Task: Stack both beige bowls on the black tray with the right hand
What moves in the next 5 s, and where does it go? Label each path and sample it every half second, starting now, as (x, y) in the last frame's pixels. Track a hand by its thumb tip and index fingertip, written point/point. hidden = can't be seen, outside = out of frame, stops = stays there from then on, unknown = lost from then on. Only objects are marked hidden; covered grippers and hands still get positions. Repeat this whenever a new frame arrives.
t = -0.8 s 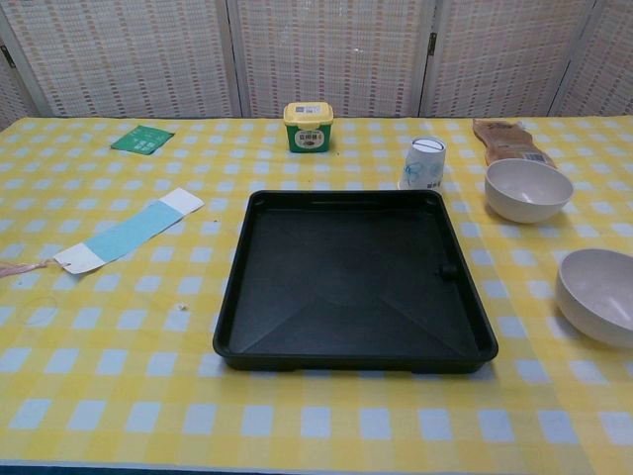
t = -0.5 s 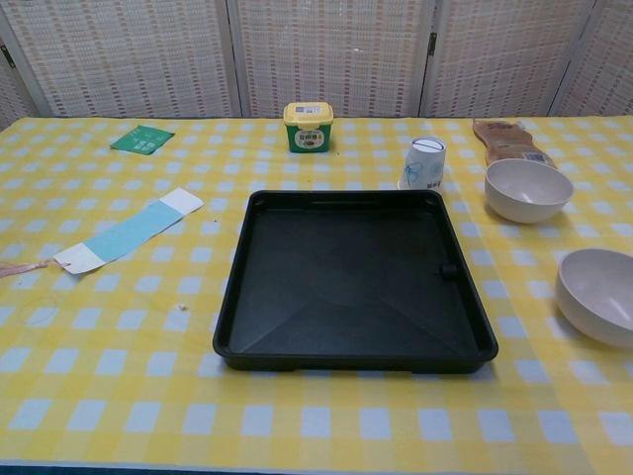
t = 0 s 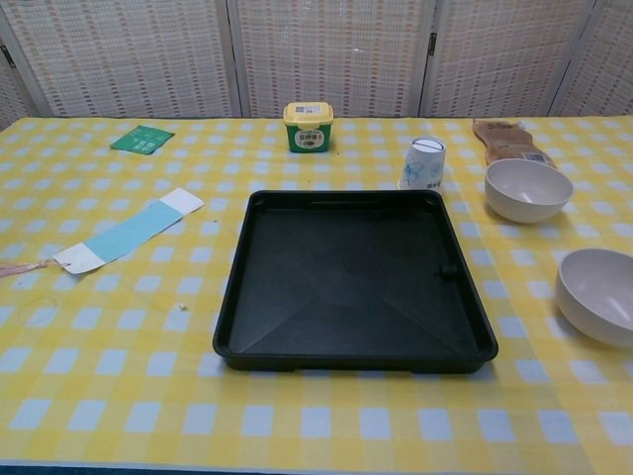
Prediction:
beige bowl: (612, 297) (612, 297) (612, 297) (612, 297) (608, 284) (526, 244) (418, 215) (368, 245) (359, 250) stops
five-fingered robot hand: outside outside outside outside outside outside (456, 248)/(451, 235) (404, 276)/(397, 264) (436, 245)/(392, 194) (534, 218)/(484, 159) (579, 212)/(544, 175)

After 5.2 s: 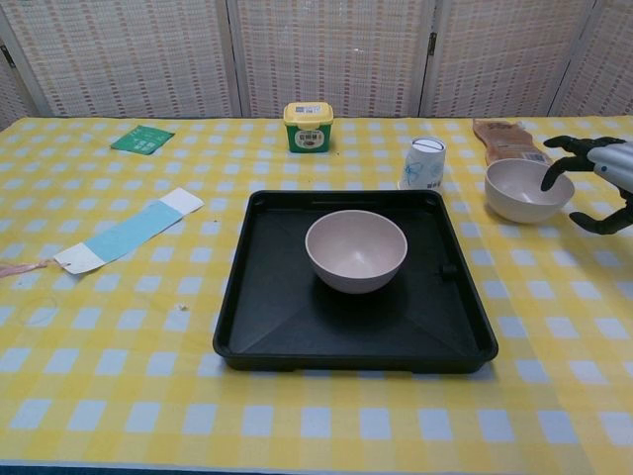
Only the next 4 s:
beige bowl: (528, 190) (516, 191) (503, 185) (449, 170) (368, 198) (353, 221) (353, 230) (354, 237) (354, 237)
five-fingered robot hand: (571, 215)/(543, 189) (546, 214)/(534, 195) (529, 201)/(522, 180) (480, 191)/(474, 169) (409, 222)/(399, 204) (391, 248)/(383, 231) (391, 257)/(381, 240) (404, 256)/(382, 228) (443, 240)/(399, 155)

